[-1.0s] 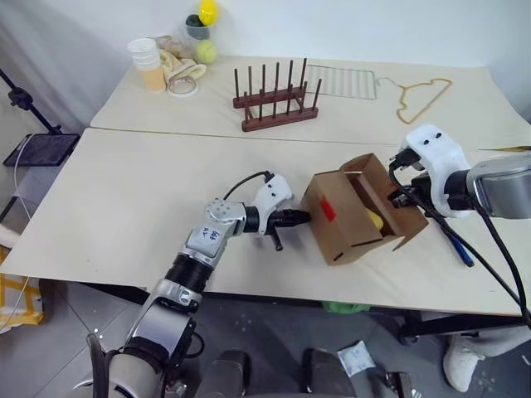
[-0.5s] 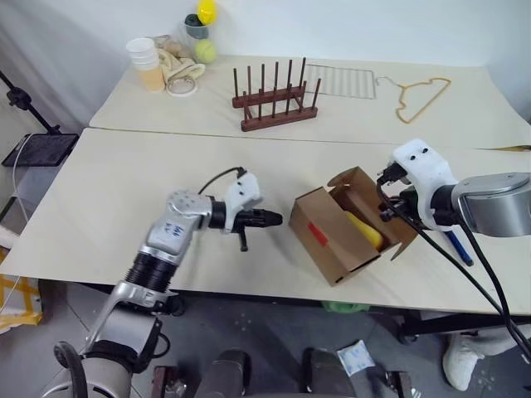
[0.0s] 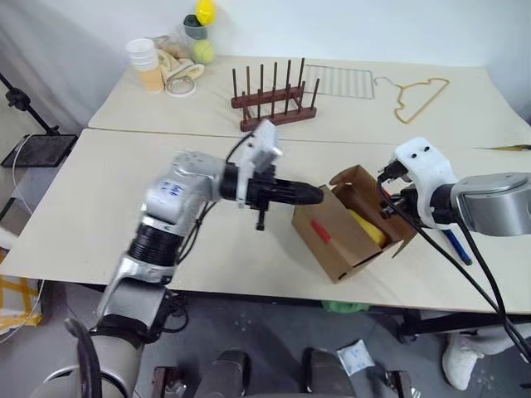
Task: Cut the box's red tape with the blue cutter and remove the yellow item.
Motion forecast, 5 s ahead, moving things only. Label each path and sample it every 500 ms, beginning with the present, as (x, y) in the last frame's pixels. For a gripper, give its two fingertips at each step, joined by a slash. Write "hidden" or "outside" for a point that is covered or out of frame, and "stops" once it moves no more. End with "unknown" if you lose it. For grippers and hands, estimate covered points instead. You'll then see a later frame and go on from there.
brown cardboard box with red tape: (352, 224) (353, 224) (373, 220) (371, 220) (370, 220) (368, 221) (367, 236) (361, 231) (362, 225) (361, 228) (356, 242)
yellow plush toy: (359, 230) (360, 229) (370, 222) (369, 224) (367, 226) (368, 227) (368, 241) (357, 232) (352, 225) (347, 233) (345, 255)
left gripper: (323, 198)/(322, 193) (340, 223)/(339, 219) (295, 231)/(295, 227) (308, 232)/(308, 228) (321, 233)/(321, 229) (324, 239)/(324, 235) (303, 248)/(303, 244) (294, 237)/(294, 233) (347, 217)/(347, 212) (324, 237)/(325, 233) (296, 253)/(296, 249)
right gripper: (381, 212)/(386, 214) (381, 211)/(386, 212) (410, 203)/(414, 205) (405, 206)/(410, 208) (401, 210)/(406, 211) (402, 213)/(407, 214) (397, 224)/(402, 225) (391, 223)/(396, 224) (391, 216)/(396, 217) (393, 219)/(398, 219) (397, 233)/(402, 232)

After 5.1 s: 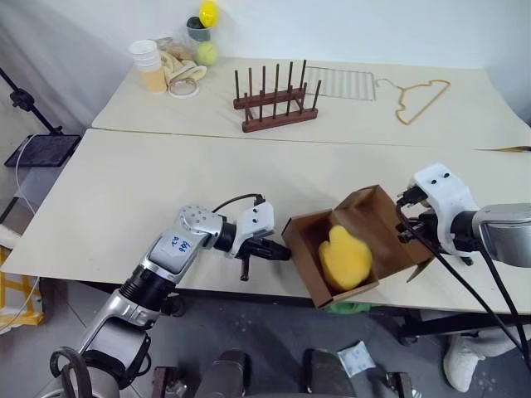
brown cardboard box with red tape: (355, 245) (346, 238) (344, 234) (346, 222) (354, 220) (358, 220) stops
yellow plush toy: (345, 260) (340, 250) (334, 244) (325, 240) (327, 241) (328, 240) (325, 235) (283, 201) (196, 180) (193, 190) (211, 179)
left gripper: (290, 256)/(290, 252) (288, 245)/(288, 242) (290, 245)/(289, 240) (260, 243)/(255, 214) (227, 233)/(227, 195) (260, 238)/(263, 202) (316, 240)/(313, 215) (295, 200)/(285, 185) (205, 176)/(189, 165) (175, 203)/(157, 181) (150, 217)/(130, 187)
right gripper: (398, 236)/(403, 235) (384, 231)/(389, 230) (378, 231)/(384, 227) (374, 205)/(397, 180) (395, 221)/(417, 175) (413, 276)/(424, 213) (428, 278)/(444, 218) (401, 256)/(420, 201) (342, 233)/(360, 185) (344, 236)/(361, 190) (371, 239)/(389, 193)

